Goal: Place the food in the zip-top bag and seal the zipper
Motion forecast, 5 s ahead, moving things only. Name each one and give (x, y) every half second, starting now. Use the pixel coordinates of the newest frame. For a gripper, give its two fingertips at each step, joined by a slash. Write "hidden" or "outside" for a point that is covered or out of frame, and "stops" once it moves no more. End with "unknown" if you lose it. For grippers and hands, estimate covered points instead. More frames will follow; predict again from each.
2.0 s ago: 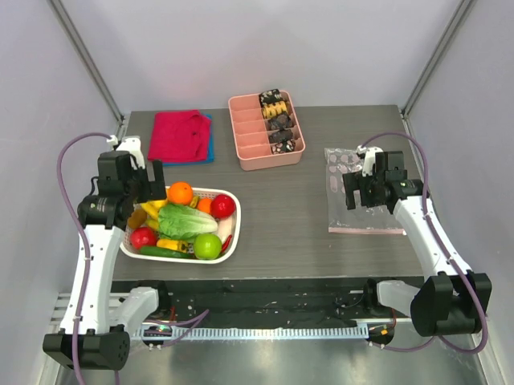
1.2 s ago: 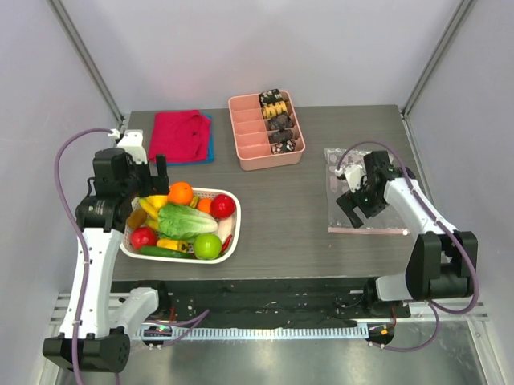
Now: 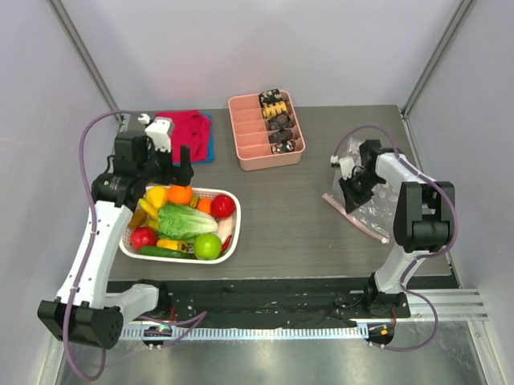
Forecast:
clear zip-top bag: (369, 189) (365, 186) (354, 193) (348, 192) (343, 191) (341, 185) (341, 187) (342, 193) (342, 195) (340, 195) (337, 188)
robot's left gripper: (164, 167)/(193, 171) (239, 164)/(263, 170) (295, 183)/(310, 185) (311, 185)/(320, 184) (313, 187)/(320, 186) (313, 188)/(318, 187) (311, 191)/(317, 189) (311, 191)/(316, 189) (306, 187)/(311, 185) (311, 189)/(315, 188) (310, 193)/(313, 192)
robot's right gripper: (348, 212)/(348, 212) (338, 185)/(338, 185) (329, 182)/(329, 182) (325, 178)/(325, 178) (321, 179)/(321, 179) (320, 181)/(320, 181) stops

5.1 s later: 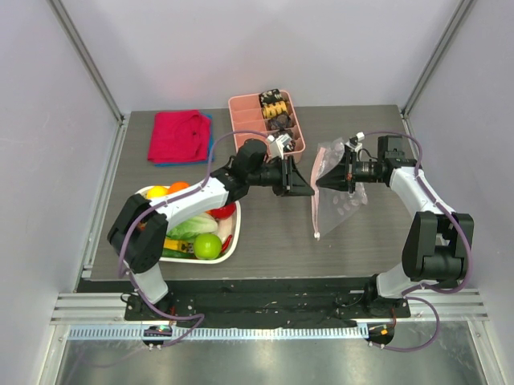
clear zip-top bag: (337, 187) (339, 194) (336, 196) (333, 197) (330, 197) (323, 194) (320, 195) (321, 201) (327, 205) stops
robot's left gripper: (310, 192)/(313, 191) (307, 195)/(311, 194) (309, 192)/(313, 190) (302, 191)/(302, 191) (297, 188)/(297, 188) (297, 186)/(297, 186) (264, 189)/(264, 189) (252, 190)/(272, 192) (205, 166)/(221, 189) (166, 185)/(187, 204) (167, 180)/(190, 194)
robot's right gripper: (317, 183)/(317, 183) (317, 183)/(317, 183) (314, 185)/(314, 185) (312, 176)/(318, 189) (298, 192)/(311, 189) (301, 193)/(305, 192) (326, 185)/(326, 185) (322, 194)/(322, 194) (315, 198)/(315, 198) (312, 199)/(312, 199) (310, 198)/(310, 198)

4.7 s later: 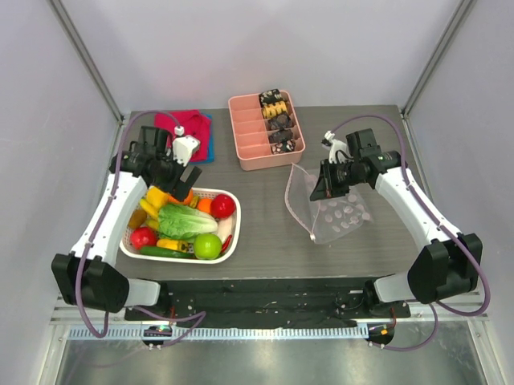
clear zip-top bag: (325, 205) (325, 204) (326, 205) (326, 208) (323, 207) (320, 212) (318, 211) (312, 204) (301, 197) stops
orange: (180, 194) (179, 193) (185, 184) (227, 175) (283, 187) (292, 195) (311, 204) (323, 216) (314, 218) (316, 216) (311, 214)
yellow lemon: (157, 197) (157, 198) (166, 200) (169, 201) hidden hidden (169, 201) hidden (169, 201) stops
robot's left gripper: (163, 179)/(187, 195) (169, 190)/(191, 203) (174, 188)/(192, 199) (204, 164)/(221, 179) (282, 183)/(293, 200) (283, 187)/(298, 199) (267, 178)/(286, 191) (265, 176)/(284, 185) (267, 178)/(267, 178) (270, 184)/(270, 184) (242, 176)/(259, 183)
robot's right gripper: (312, 199)/(312, 199) (310, 198)/(310, 198) (311, 198)/(311, 198) (311, 206)/(311, 206) (304, 201)/(304, 201) (304, 196)/(304, 196) (303, 192)/(303, 192) (303, 181)/(304, 182) (309, 182)/(312, 182) (316, 179)/(316, 179) (320, 179)/(320, 179)

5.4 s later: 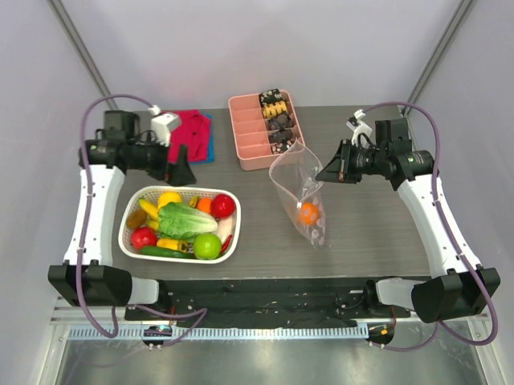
green lettuce: (186, 222) (186, 222) (187, 221) (188, 218) (167, 186) (182, 171) (186, 189) (189, 204) (190, 213) (192, 214) (196, 203)
yellow lemon: (169, 201) (170, 201) (170, 201) (171, 197) (150, 157) (165, 135) (172, 152) (174, 172) (174, 189) (173, 197) (173, 199)
green apple: (207, 246) (208, 246) (209, 246) (211, 246) (205, 235) stops
robot's left gripper: (177, 170)/(198, 180) (152, 214)/(174, 206) (164, 221)/(182, 210) (176, 208)/(176, 207) (159, 179)/(159, 179) (174, 159)/(174, 159) (178, 179)/(178, 179) (181, 200)/(181, 200) (166, 204)/(182, 204) (167, 206)/(188, 206) (191, 209)/(195, 209)

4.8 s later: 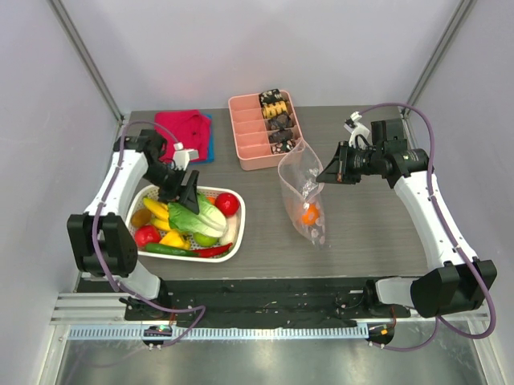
orange: (308, 213) (308, 213) (308, 214) (309, 214) (311, 213) (312, 213) (316, 213) (324, 212) (322, 208) (324, 199) (328, 204)
green lettuce: (196, 216) (195, 186) (213, 153) (250, 165) (282, 156) (288, 150) (279, 163) (294, 177) (293, 187) (291, 195) (290, 185)
red apple: (226, 205) (228, 192) (227, 204) stops
robot's left gripper: (184, 210)/(198, 211) (192, 183)/(192, 183) (208, 154)/(208, 154) (247, 166)/(247, 166) (276, 155)/(276, 155) (285, 156)/(285, 157) (274, 165)/(275, 165) (294, 177)/(294, 178) (291, 196)/(287, 204) (248, 139)/(264, 164) (247, 184)/(261, 190)
robot's right gripper: (319, 180)/(319, 180) (319, 180)/(319, 180) (318, 181)/(318, 181) (317, 182)/(317, 182) (317, 177)/(317, 177) (316, 177)/(316, 177) (316, 173)/(316, 173) (314, 173)/(314, 173) (309, 178)/(309, 178) (310, 174)/(310, 174) (310, 165)/(310, 165)

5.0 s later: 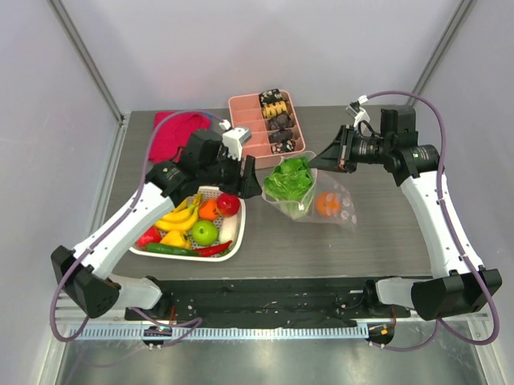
clear zip-top bag: (308, 193) (309, 193) (308, 192) (304, 196) (289, 191) (301, 200) (301, 202) stops
green lettuce: (290, 185) (291, 185) (291, 185) (291, 186) (285, 207) (300, 219) (299, 221) stops
robot's left gripper: (247, 184)/(261, 190) (262, 190)/(269, 190) (264, 194)/(270, 195) (270, 191)/(270, 191) (273, 180)/(273, 180) (245, 170)/(262, 180) (165, 184)/(184, 196) (159, 203)/(174, 209) (167, 207)/(178, 211) (159, 197)/(185, 204) (162, 199)/(188, 201)
robot's right gripper: (310, 165)/(310, 165) (309, 164)/(309, 164) (309, 164)/(309, 165) (311, 167)/(311, 167) (320, 172)/(320, 172) (321, 175)/(321, 175) (322, 177)/(322, 177) stops

